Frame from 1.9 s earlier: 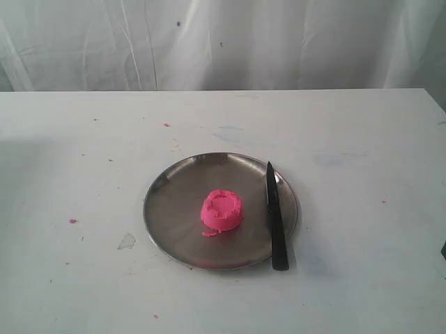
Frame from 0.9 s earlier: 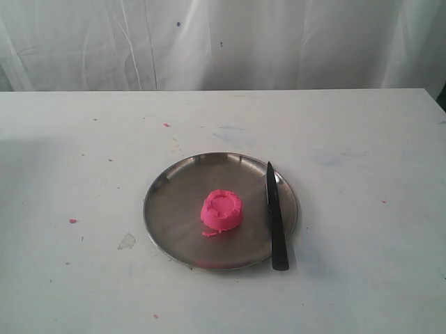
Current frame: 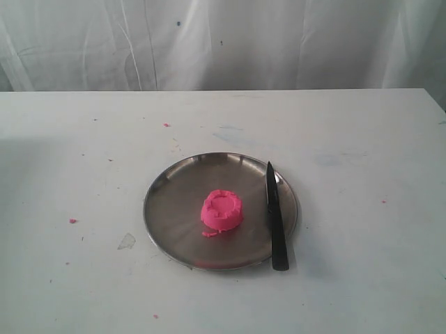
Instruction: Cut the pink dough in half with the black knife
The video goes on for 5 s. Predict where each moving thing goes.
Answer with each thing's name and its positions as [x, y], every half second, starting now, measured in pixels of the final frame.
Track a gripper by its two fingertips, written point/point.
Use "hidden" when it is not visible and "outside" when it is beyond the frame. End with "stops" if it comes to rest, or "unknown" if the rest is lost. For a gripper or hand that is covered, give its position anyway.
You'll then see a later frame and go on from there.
black knife: [276, 217] [276, 217] [276, 217] [276, 217] [276, 217] [276, 217] [276, 217] [274, 218] [262, 221] stops
robot's right gripper: outside outside outside [390, 165]/[390, 165] [311, 169]/[311, 170] [272, 205]/[294, 211] [265, 215]/[287, 220] [257, 222]/[278, 226] [255, 229]/[271, 232] [248, 236]/[270, 240] [258, 236]/[269, 238]

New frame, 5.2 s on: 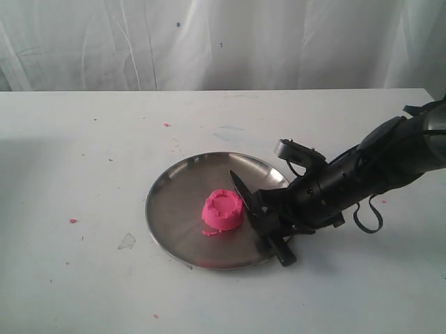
black knife: [261, 219] [284, 178] [266, 182] [267, 188] [268, 197] [266, 197] [265, 188] [263, 174] [241, 191] [218, 206] [200, 220]
robot's left gripper: outside outside outside outside outside outside outside outside [10, 254]/[27, 266] [96, 219]/[114, 257] [128, 208]/[134, 253]
robot's right gripper: [257, 232]/[268, 235] [285, 195]/[296, 191] [278, 199]/[287, 187] [272, 203]/[282, 190] [281, 216]/[291, 203] [275, 216]/[285, 203] [275, 209]/[286, 196] [278, 195]/[288, 181] [253, 216]/[257, 197] [243, 225]/[241, 204] [239, 219]/[236, 199]

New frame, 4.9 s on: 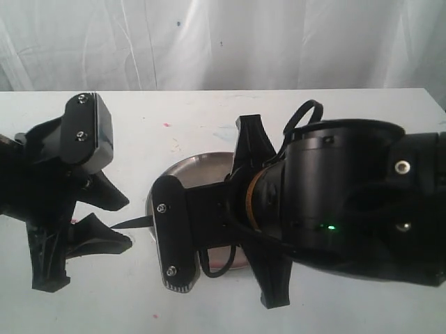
black knife: [201, 219] [198, 221] [196, 224] [195, 225] [197, 218] [203, 214] [199, 215] [187, 216] [186, 220] [186, 216] [189, 205]
robot's left gripper: [122, 205]/[130, 248] [141, 206]/[148, 244] [153, 213]/[159, 240] [162, 233]/[163, 238] [162, 224]/[162, 227] [152, 223]/[152, 226] [143, 200]/[143, 204] [131, 211]/[131, 216] [130, 215]/[130, 220] [131, 212]/[130, 217] [131, 199]/[132, 204]
robot's right gripper: [242, 219]/[239, 198] [235, 220]/[231, 200] [235, 220]/[231, 200] [238, 220]/[233, 200] [232, 241]/[229, 198] [261, 230]/[265, 189] [225, 239]/[231, 198] [212, 253]/[219, 207] [221, 253]/[225, 214] [219, 239]/[221, 221] [221, 226]/[224, 208]

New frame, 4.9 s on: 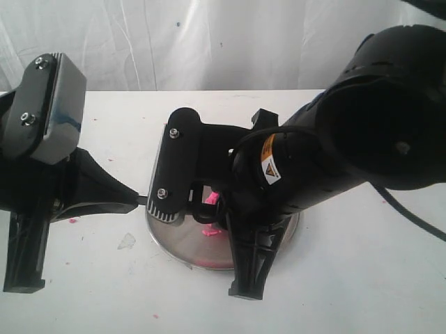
black knife: [188, 208] [191, 191] [205, 183] [208, 180] [213, 182] [233, 181] [254, 187] [263, 192] [262, 198] [253, 204] [242, 207]
robot's left gripper: [131, 199]/[132, 204] [127, 153]/[136, 204] [95, 87]/[119, 131] [129, 103]/[131, 103] [154, 142]/[157, 141] [158, 158]/[160, 158] [150, 100]/[174, 100] [148, 128]/[170, 130] [145, 138]/[168, 141] [150, 166]/[172, 169] [146, 162]/[167, 165]
robot's right gripper: [221, 226]/[224, 208] [229, 220]/[233, 204] [258, 222]/[263, 207] [251, 215]/[256, 201] [246, 212]/[252, 197] [246, 200]/[253, 186] [267, 192]/[275, 180] [270, 217]/[278, 206] [277, 208]/[285, 199] [268, 219]/[276, 210] [252, 222]/[260, 216]

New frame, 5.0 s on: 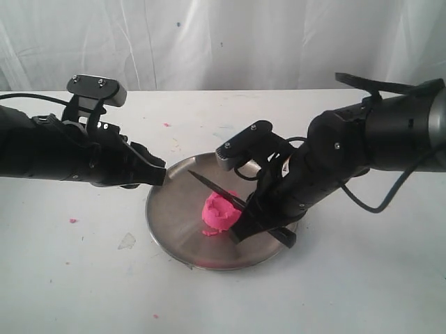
black knife: [242, 207] [238, 206] [238, 207] [239, 208] [241, 210] [242, 211] [242, 211] [242, 212] [243, 212] [245, 218] [245, 217]
robot's left gripper: [146, 162]/[167, 165] [163, 156]/[178, 159] [159, 143]/[160, 142] [183, 157]/[184, 156] [206, 178]/[207, 177] [205, 183]/[206, 182] [204, 170]/[206, 169] [214, 180]/[216, 179] [214, 185]/[215, 185] stops
robot's right gripper: [252, 222]/[260, 216] [247, 221]/[256, 214] [248, 222]/[256, 215] [249, 223]/[257, 216] [252, 226]/[260, 219] [253, 227]/[261, 220] [253, 227]/[261, 220] [253, 227]/[261, 220] [254, 228]/[262, 221] [256, 237]/[264, 230] [257, 242]/[265, 234]

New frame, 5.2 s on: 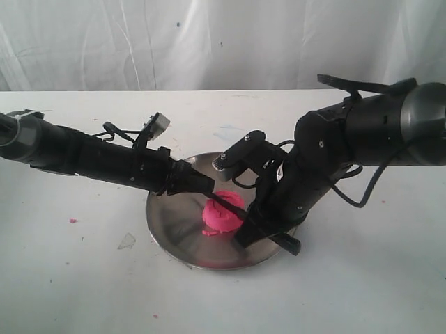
round metal plate: [223, 211] [223, 211] [223, 210] [223, 210] [222, 209] [220, 208] [212, 202] stops
pink dough: [224, 211] [224, 211] [224, 211] [224, 210] [224, 210] [223, 209] [216, 202] stops
robot's left gripper: [214, 187]/[215, 187] [214, 188]/[215, 187] [215, 191]/[216, 191] [216, 192]/[217, 191] [214, 195]/[215, 195] [211, 193]/[213, 192] [183, 151]/[184, 150] [197, 174]/[198, 174] [196, 174]/[197, 174] [196, 174]/[197, 174] [197, 180]/[198, 179]
robot's right gripper: [256, 235]/[264, 227] [257, 246]/[265, 238] [257, 238]/[264, 231] [257, 245]/[265, 237] [256, 234]/[264, 227] [255, 228]/[263, 220] [255, 226]/[263, 219] [254, 224]/[262, 217] [253, 224]/[261, 217] [254, 233]/[262, 226] [253, 233]/[261, 226]

